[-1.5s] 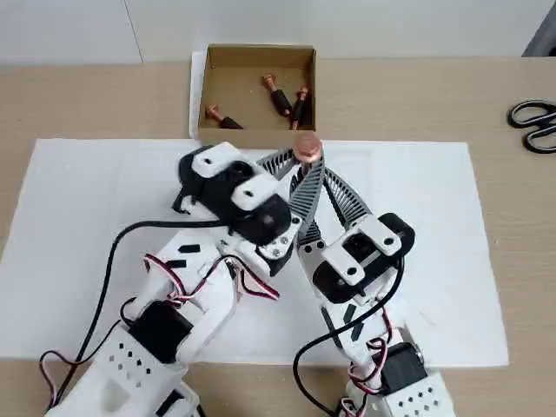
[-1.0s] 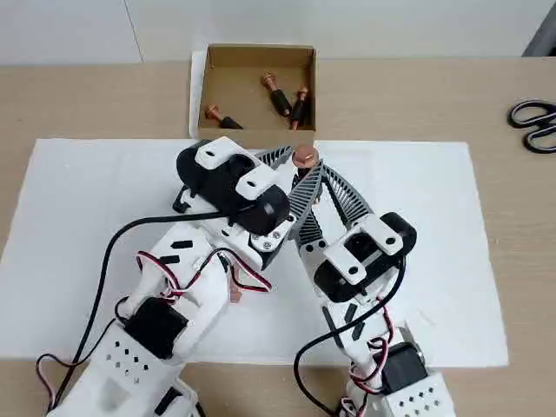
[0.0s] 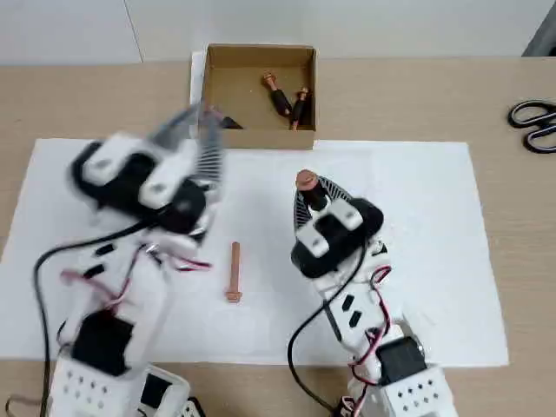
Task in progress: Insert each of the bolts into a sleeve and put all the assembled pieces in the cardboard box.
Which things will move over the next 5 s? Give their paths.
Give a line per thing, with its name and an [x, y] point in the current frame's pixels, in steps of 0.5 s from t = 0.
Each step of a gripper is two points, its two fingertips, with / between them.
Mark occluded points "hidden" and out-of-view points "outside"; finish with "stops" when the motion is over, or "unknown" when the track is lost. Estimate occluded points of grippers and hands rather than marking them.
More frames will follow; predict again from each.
copper bolt: [314, 195] hidden hidden hidden hidden [249, 109] [240, 116] stops
black sleeve: [314, 195] hidden hidden hidden hidden [250, 110] [242, 117] stops
left gripper: [198, 104]/[214, 109] [145, 134]/[157, 137] [91, 163]/[100, 164] [48, 190]/[54, 189] [45, 206]/[52, 204] [43, 221]/[50, 220] [44, 229]/[52, 228] [44, 229]/[52, 228] [44, 229]/[52, 228] [62, 232]/[70, 230] [88, 238]/[100, 235]
right gripper: [299, 190]/[319, 176] [277, 160]/[297, 148] [256, 130]/[275, 119] [235, 111]/[254, 101] [213, 134]/[239, 124] [192, 157]/[224, 146] [177, 187]/[211, 184] [172, 193]/[203, 198] [173, 195]/[196, 203] [173, 173]/[192, 173] [206, 153]/[225, 146]

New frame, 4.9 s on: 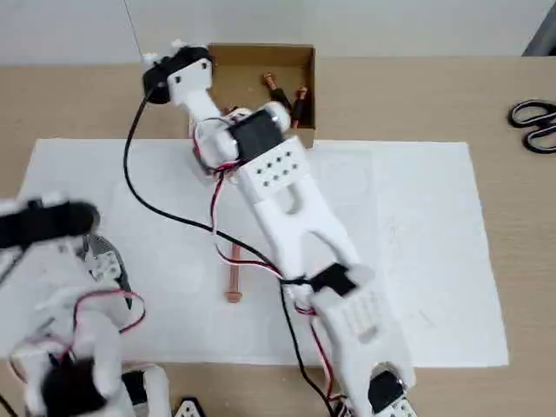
copper bolt: [235, 274] [235, 274] [235, 274] [235, 274] [235, 274] [232, 268] [221, 239] [210, 209] [216, 210] [222, 211] [226, 212]
black sleeve: hidden hidden hidden [343, 207] [342, 232] [343, 231] [343, 231] [343, 231] [349, 230] [355, 228] [358, 228]
left gripper: [79, 235]/[89, 233] [126, 247]/[147, 245] [173, 258]/[206, 258] [201, 265]/[241, 265] [204, 270]/[244, 270] [210, 282]/[246, 286] [205, 249]/[227, 254] [200, 215]/[208, 223] [207, 212]/[216, 222] [214, 209]/[223, 221] [208, 202]/[239, 201]
right gripper: [195, 149]/[215, 142] [247, 169]/[269, 162] [299, 190]/[323, 183] [330, 215]/[356, 207] [331, 239]/[355, 231] [332, 237]/[355, 230] [332, 237]/[355, 230] [332, 237]/[355, 230] [338, 236]/[361, 230] [343, 234]/[367, 229] [347, 234]/[370, 228]

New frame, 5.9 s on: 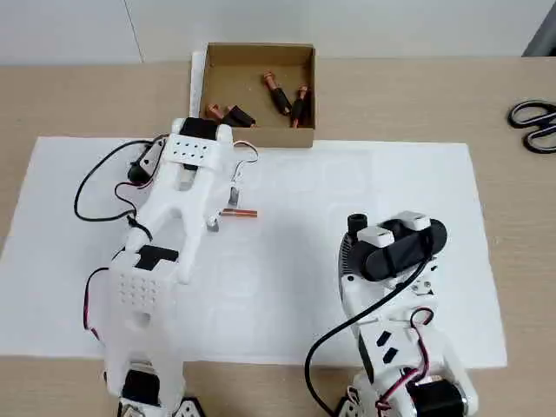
copper bolt: [226, 212] [216, 183] [244, 127] [258, 124] [289, 121] [302, 142] [309, 160] [320, 189] [327, 189] hidden hidden
black sleeve: [358, 228] [358, 228] [342, 205] [317, 195] [317, 191] [318, 191] [319, 190] [320, 191] [327, 189] hidden hidden
left gripper: [215, 231]/[233, 208] [212, 188]/[220, 180] [236, 125]/[248, 120] [252, 125]/[267, 123] [283, 124]/[301, 125] [295, 141]/[314, 143] [301, 156]/[321, 159] [301, 182]/[361, 211] [206, 142]/[281, 160] [148, 174]/[154, 175] [117, 182]/[122, 182]
right gripper: [347, 234]/[370, 228] [347, 234]/[370, 228] [331, 209]/[353, 201] [306, 200]/[328, 188] [306, 195]/[328, 183] [307, 195]/[328, 182] [307, 191]/[328, 178] [308, 191]/[330, 179] [314, 190]/[336, 178] [296, 124]/[315, 114] [256, 67]/[275, 62]

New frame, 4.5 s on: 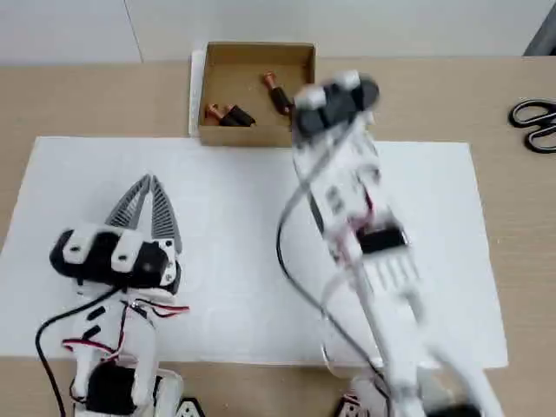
left gripper: [148, 174]/[154, 175] [117, 182]/[122, 182] [114, 183]/[119, 183] [110, 184]/[116, 184] [107, 186]/[112, 186] [107, 186]/[112, 186] [124, 200]/[131, 199] [148, 216]/[155, 215] [162, 230]/[169, 230] [161, 238]/[169, 238] [161, 238]/[169, 238]
right gripper: [296, 124]/[315, 114] [256, 67]/[275, 62] [253, 78]/[272, 73] [250, 90]/[268, 84] [247, 102]/[265, 95] [258, 96]/[293, 86] [341, 88]/[370, 83] [347, 178]/[366, 175] [353, 243]/[364, 240] [358, 259]/[366, 257] [359, 260]/[367, 257]

